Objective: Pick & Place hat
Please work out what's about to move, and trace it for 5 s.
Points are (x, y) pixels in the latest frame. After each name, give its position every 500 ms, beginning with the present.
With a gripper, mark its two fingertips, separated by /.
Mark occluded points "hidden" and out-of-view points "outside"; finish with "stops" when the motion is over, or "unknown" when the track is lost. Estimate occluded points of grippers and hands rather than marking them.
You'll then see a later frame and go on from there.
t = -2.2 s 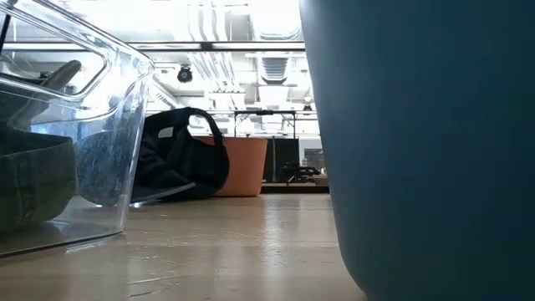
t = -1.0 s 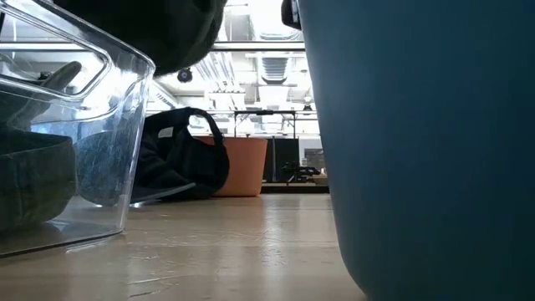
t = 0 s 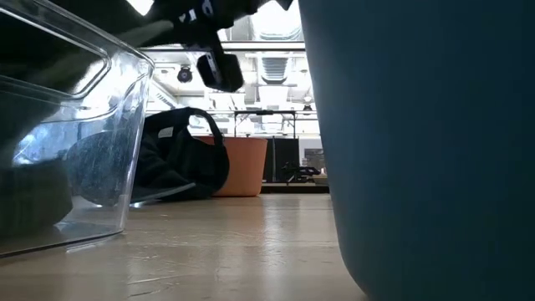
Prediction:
black baseball cap: (157, 161) (157, 161) (157, 161) (157, 161) (157, 161) (157, 161) (161, 162) (157, 163) (158, 164) (169, 138) (188, 95)
left gripper: outside outside outside outside (96, 84)/(71, 96) (117, 130)/(82, 138) (125, 159)/(96, 163) (113, 157)/(104, 161) (110, 154)/(102, 157) (126, 128)/(120, 131) (156, 87)/(151, 90)
right gripper: (119, 33)/(121, 40) (134, 22)/(136, 35) (150, 11)/(151, 29) (166, 0)/(166, 23) (199, 65)/(212, 83) (214, 88)/(228, 105) (214, 86)/(228, 105) (218, 89)/(231, 106) (219, 90)/(231, 107) (228, 72)/(240, 88) (244, 42)/(255, 57)

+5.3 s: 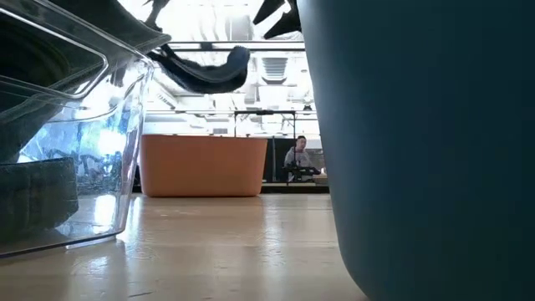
black baseball cap: (199, 69) (205, 119) (199, 127) (200, 126) (199, 125) (199, 124) (199, 125) (201, 127) (206, 132) (211, 137) (211, 138)
left gripper: (174, 62)/(169, 65) (187, 110)/(182, 112) (188, 120)/(183, 122) (190, 118)/(185, 120) (191, 115)/(186, 118) (193, 110)/(188, 115) (195, 102)/(186, 112) (197, 82)/(186, 93) (198, 45)/(187, 51) (199, 7)/(188, 8) (199, 5)/(189, 0)
right gripper: (253, 24)/(264, 38) (259, 43)/(271, 58) (258, 52)/(270, 67) (256, 55)/(269, 69) (257, 61)/(270, 75) (258, 68)/(271, 81) (254, 66)/(267, 79) (252, 64)/(264, 79) outside outside outside

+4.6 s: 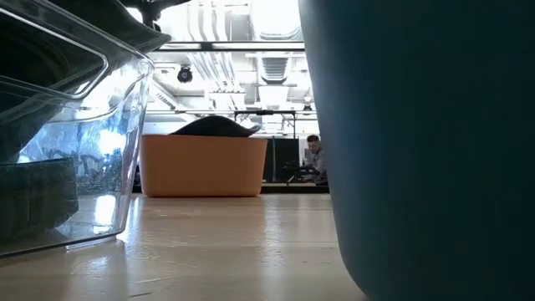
dark green cap: hidden hidden hidden hidden hidden (338, 65) (334, 8) hidden hidden hidden hidden
blue plastic bin: (431, 146) (431, 146) (431, 146) (431, 146) (431, 146) (431, 146) (431, 146) (431, 146) (429, 146) (423, 146) (420, 146)
left gripper: (199, 0)/(188, 0) (199, 6)/(189, 0) (198, 12)/(190, 0) (198, 14)/(191, 0) (198, 15)/(191, 0) (198, 18)/(193, 0) (196, 21)/(195, 1) (195, 22)/(195, 2) (193, 19)/(192, 2) (185, 7)/(182, 1) (180, 0)/(176, 0)

